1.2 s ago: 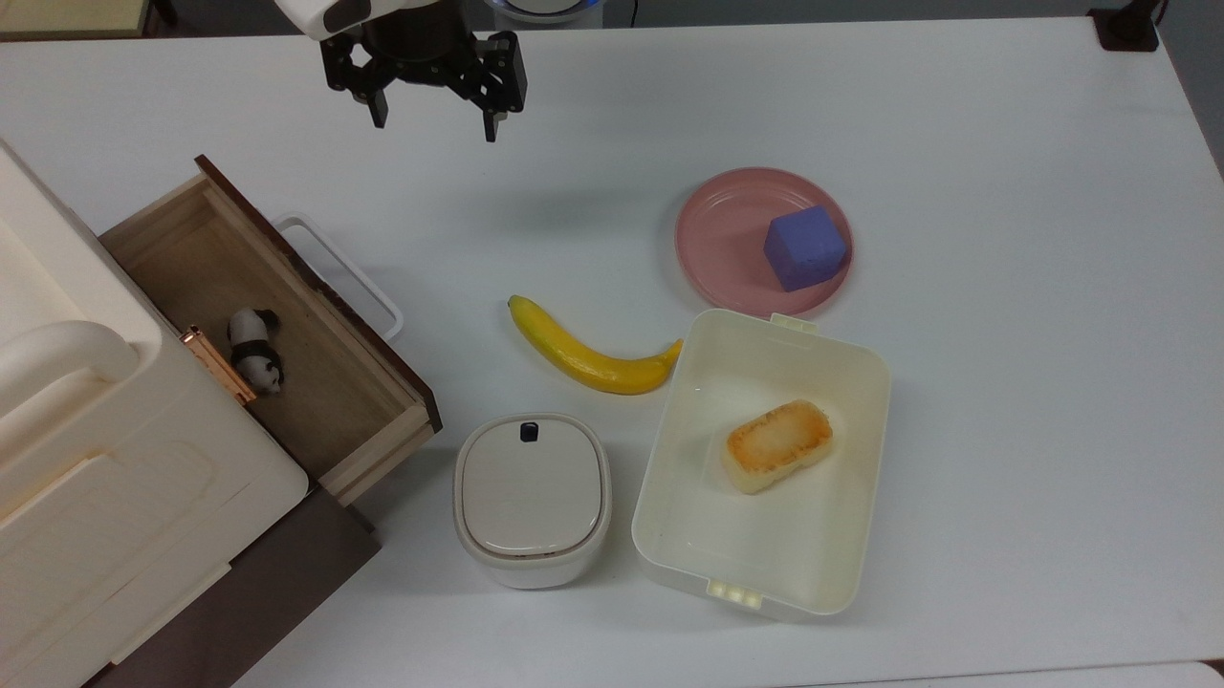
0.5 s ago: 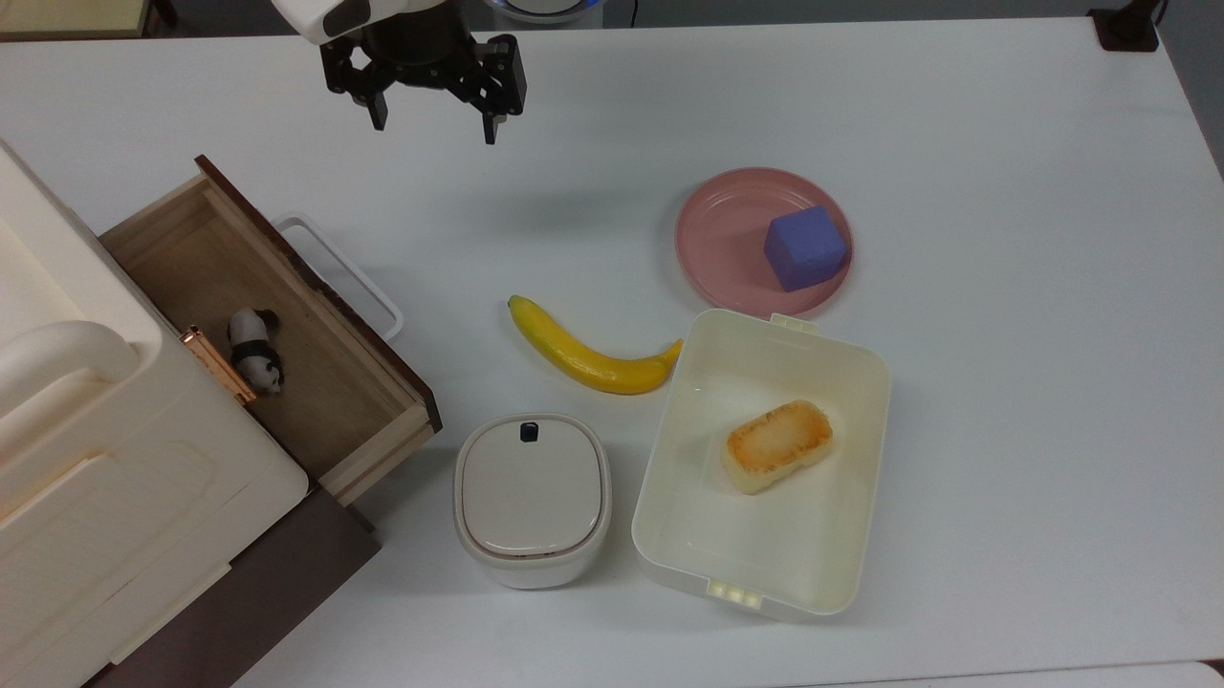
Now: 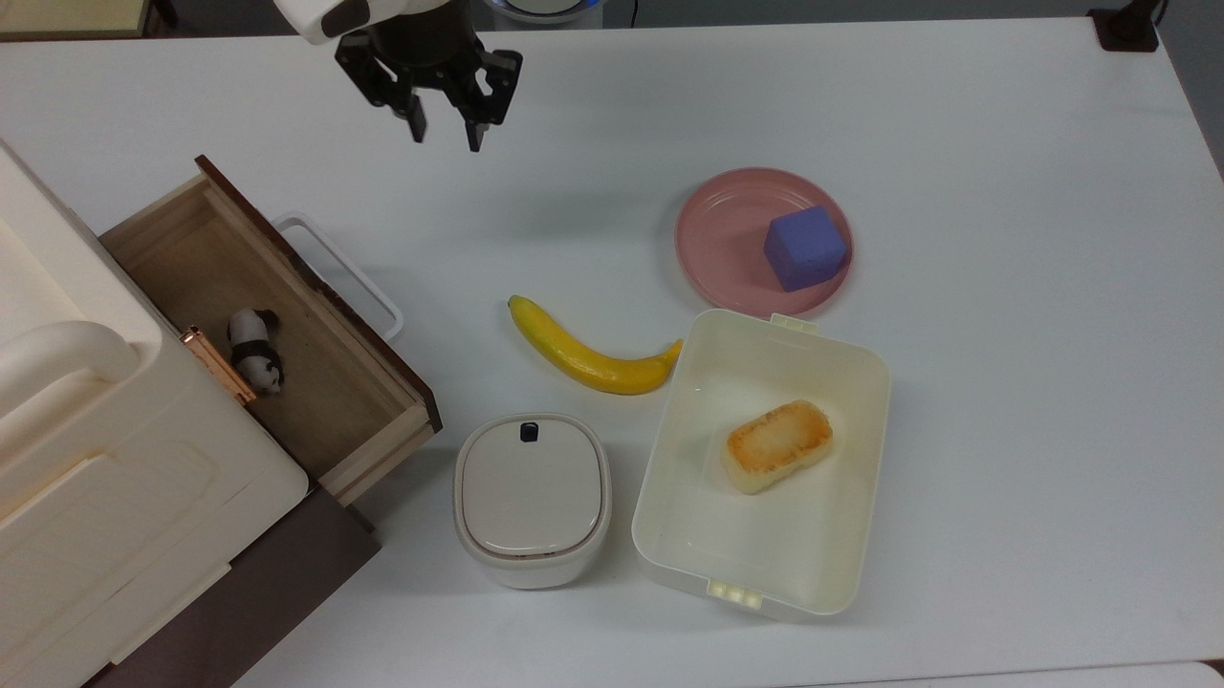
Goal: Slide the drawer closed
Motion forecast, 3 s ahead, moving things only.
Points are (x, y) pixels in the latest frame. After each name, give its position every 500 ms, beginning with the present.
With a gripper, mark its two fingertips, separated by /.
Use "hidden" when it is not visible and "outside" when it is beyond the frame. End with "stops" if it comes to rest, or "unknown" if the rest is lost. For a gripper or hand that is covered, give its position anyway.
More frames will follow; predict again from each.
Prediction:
wooden drawer with white handle: (249, 346) (249, 346) (240, 352) (196, 382) (140, 422) stops
gripper: (421, 136)/(477, 143) (443, 160)/(447, 162) (420, 267)/(421, 268) (333, 320)/(333, 321) (263, 356)/(264, 358) (335, 262)/(343, 266) (390, 153)/(466, 154)

